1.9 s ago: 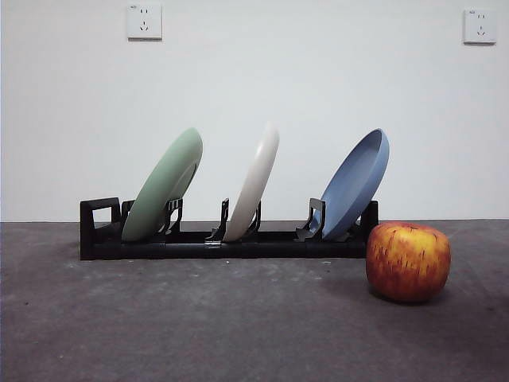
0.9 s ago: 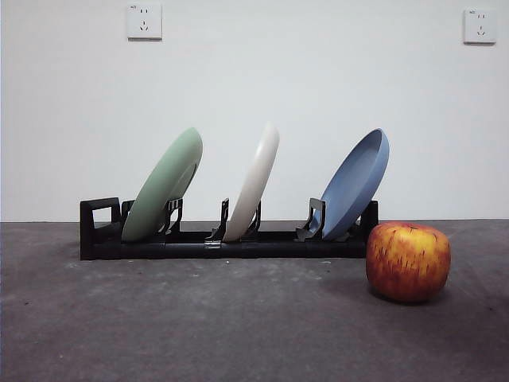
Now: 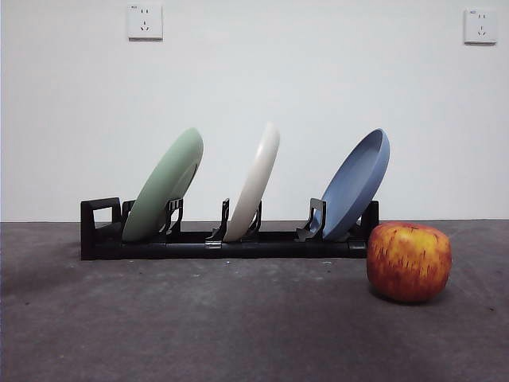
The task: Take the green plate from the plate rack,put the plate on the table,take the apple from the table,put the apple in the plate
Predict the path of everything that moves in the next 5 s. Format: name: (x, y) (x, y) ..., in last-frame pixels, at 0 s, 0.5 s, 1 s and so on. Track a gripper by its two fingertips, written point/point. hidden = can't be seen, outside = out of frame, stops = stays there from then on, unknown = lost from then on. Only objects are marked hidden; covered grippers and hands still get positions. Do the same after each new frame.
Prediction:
green plate: (163, 185) (163, 185) (163, 185) (163, 185) (163, 185) (163, 185) (163, 185) (169, 172) (205, 67) hidden (84, 154)
left gripper: outside outside outside (132, 61)/(167, 40) (156, 115)/(199, 101) (162, 132)/(203, 123) (166, 137)/(204, 129) (187, 132)/(204, 132) outside outside (140, 115)/(148, 121)
right gripper: outside outside outside (420, 11)/(424, 14) (418, 16)/(423, 19) (418, 16)/(423, 19) (418, 16)/(423, 19) (420, 16)/(425, 20) (420, 17)/(425, 20) (432, 19)/(437, 22) (439, 22)/(444, 25)

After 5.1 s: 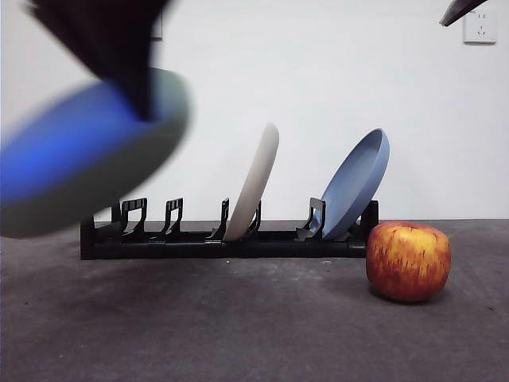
green plate: (84, 154) (188, 258) (202, 282) stops
red-yellow apple: (408, 261) (408, 261) (408, 261) (408, 261) (408, 261) (408, 261) (403, 253) (345, 199) (214, 139) (215, 221) (206, 251)
left gripper: (140, 115)/(148, 121) (253, 252)/(259, 264) (269, 268)/(289, 284) (258, 181)/(321, 192) outside outside outside outside outside outside outside
right gripper: (441, 23)/(445, 25) (443, 24)/(447, 27) (441, 23)/(446, 26) (431, 43)/(449, 49) (373, 125)/(442, 145) (378, 201)/(448, 212) (364, 231)/(441, 231) (316, 181)/(384, 188) (183, 120)/(253, 140) (182, 214)/(252, 207) (172, 246)/(243, 235)

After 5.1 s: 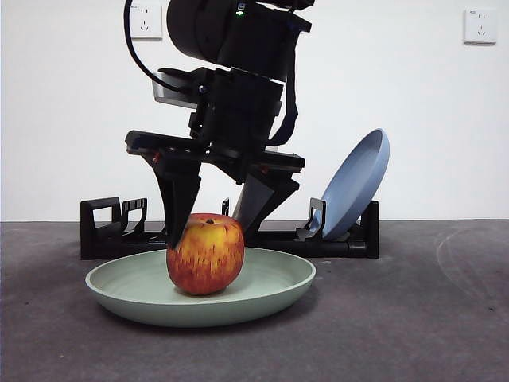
right gripper: (171, 248)/(242, 237) (165, 222)/(250, 217) (184, 105)/(265, 109) outside outside outside outside outside outside outside outside

